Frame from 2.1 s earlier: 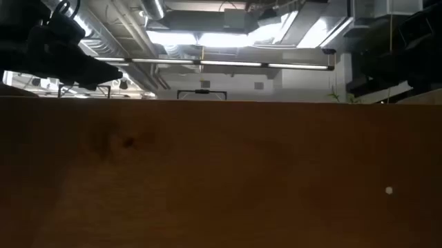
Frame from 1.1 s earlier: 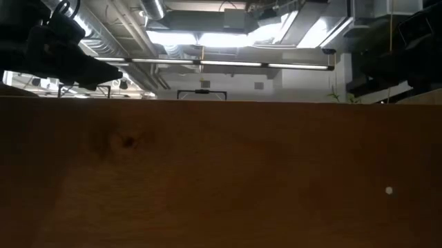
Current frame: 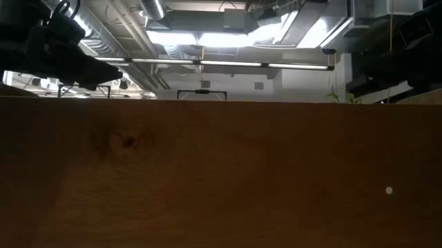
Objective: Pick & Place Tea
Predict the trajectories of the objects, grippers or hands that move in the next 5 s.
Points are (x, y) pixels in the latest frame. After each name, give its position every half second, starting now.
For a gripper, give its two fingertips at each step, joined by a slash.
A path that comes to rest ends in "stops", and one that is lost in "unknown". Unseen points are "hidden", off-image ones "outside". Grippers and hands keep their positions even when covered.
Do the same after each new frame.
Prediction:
robot's left gripper: (123, 76)/(118, 72) (123, 76)/(118, 72) (123, 76)/(118, 72) (123, 74)/(119, 69) (125, 39)/(121, 31) (151, 31)/(148, 23) (189, 84)/(188, 81) (194, 133)/(194, 133) (186, 138)/(184, 140) (192, 133)/(191, 135) (191, 159)/(192, 162)
robot's right gripper: (373, 65)/(363, 69) (367, 62)/(362, 72) (349, 67)/(347, 76) (348, 36)/(344, 46) (327, 17)/(322, 27) (296, 31)/(292, 37) (283, 84)/(280, 86) (266, 98)/(265, 100) (263, 109)/(261, 110) (251, 122)/(250, 123) (248, 122)/(247, 123)

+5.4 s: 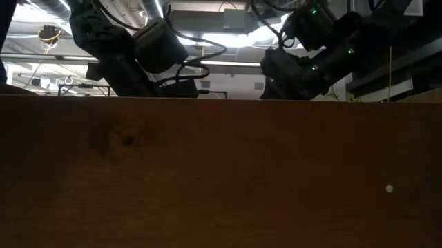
peach tea packet: hidden hidden hidden hidden hidden hidden (218, 99) (219, 67) (218, 61) (220, 50) (218, 49)
robot's left gripper: (191, 163)/(192, 166) (197, 166)/(198, 169) (199, 165)/(201, 167) (203, 162)/(205, 164) (205, 162)/(207, 163) (201, 95)/(203, 89) (190, 84)/(194, 74) (198, 68)/(201, 56) (200, 62)/(203, 50) (200, 63)/(203, 50) (203, 52)/(205, 39)
robot's right gripper: (245, 123)/(247, 128) (237, 141)/(245, 151) (235, 153)/(245, 164) (231, 146)/(237, 155) (234, 151)/(234, 151) (232, 127)/(232, 128) (236, 97)/(236, 96) (233, 66)/(233, 65) (234, 59)/(234, 58) (232, 48)/(232, 47) (232, 50)/(232, 49)

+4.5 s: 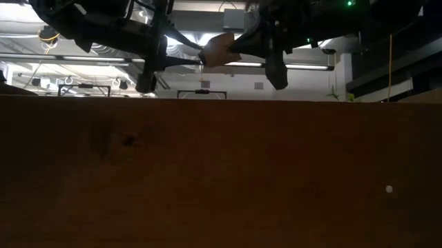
peach tea packet: (220, 50) (218, 49) (219, 49) (219, 46) (219, 47) (216, 58) (207, 55) (199, 68) (213, 66) (209, 78) (208, 105)
robot's left gripper: (200, 63)/(203, 50) (203, 52)/(205, 39) (204, 50)/(205, 42) (204, 45)/(204, 45) (202, 42)/(202, 42) (197, 51)/(197, 51) (188, 48)/(188, 48) (183, 45)/(183, 45) (186, 44)/(186, 44) (182, 58)/(182, 58) (182, 60)/(182, 59)
robot's right gripper: (232, 48)/(232, 47) (232, 50)/(232, 49) (232, 50)/(232, 49) (231, 53)/(233, 46) (233, 55)/(240, 48) (270, 28)/(265, 44) (330, 48)/(313, 75) (345, 82)/(334, 104) (337, 89)/(331, 109) stops

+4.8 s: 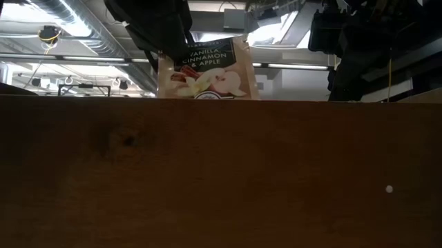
peach tea packet: (207, 83) (209, 138) hidden hidden hidden hidden hidden hidden hidden hidden hidden
robot's left gripper: (183, 60)/(183, 60) (182, 66)/(178, 56) (193, 76)/(188, 64) (212, 116)/(213, 115) (195, 138)/(196, 140) (206, 139)/(205, 144) (205, 141)/(207, 152) (206, 147)/(208, 155) (206, 152)/(208, 162) (207, 157)/(208, 161) (207, 159)/(207, 159)
robot's right gripper: (337, 90)/(331, 109) (337, 90)/(331, 109) (335, 91)/(329, 109) (308, 102)/(310, 112) (307, 136)/(307, 138) (284, 136)/(287, 135) (282, 134)/(285, 134) stops

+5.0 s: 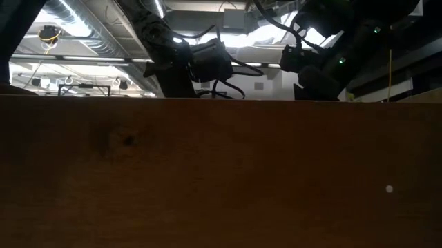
robot's left gripper: (207, 159)/(207, 159) (212, 145)/(212, 145) (213, 146)/(213, 146) (213, 146)/(213, 146) (213, 146)/(213, 146) (213, 147)/(213, 147) (214, 146)/(214, 146) (214, 147)/(214, 147) (212, 134)/(212, 136) (191, 124)/(191, 128) (192, 118)/(190, 123)
robot's right gripper: (281, 133)/(285, 133) (277, 129)/(280, 130) (261, 126)/(258, 119) (239, 147)/(240, 133) (223, 142)/(226, 131) (223, 147)/(225, 136) (220, 156)/(223, 147) (221, 152)/(221, 152) (221, 151)/(221, 151) (213, 131)/(213, 131) (227, 118)/(227, 118)

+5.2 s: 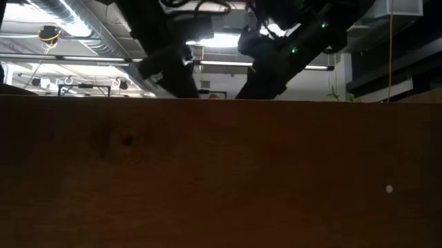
peach tea packet: (215, 113) (216, 102) (215, 99) (210, 101) (213, 68) (213, 23) (208, 43) (202, 64) (197, 81) (188, 112) hidden
robot's left gripper: (200, 105)/(199, 108) (208, 99)/(208, 101) (210, 99)/(210, 100) (202, 102)/(202, 102) (201, 58)/(201, 57) (198, 10)/(198, 10) (195, 12)/(195, 12) (191, 35)/(191, 34) (184, 59)/(184, 58) (193, 76)/(187, 63) (166, 93)/(155, 82)
robot's right gripper: (231, 111)/(231, 111) (231, 102)/(231, 102) (229, 99)/(229, 99) (249, 100)/(248, 101) (293, 84)/(291, 86) (335, 107)/(332, 108) (348, 115)/(345, 115) stops

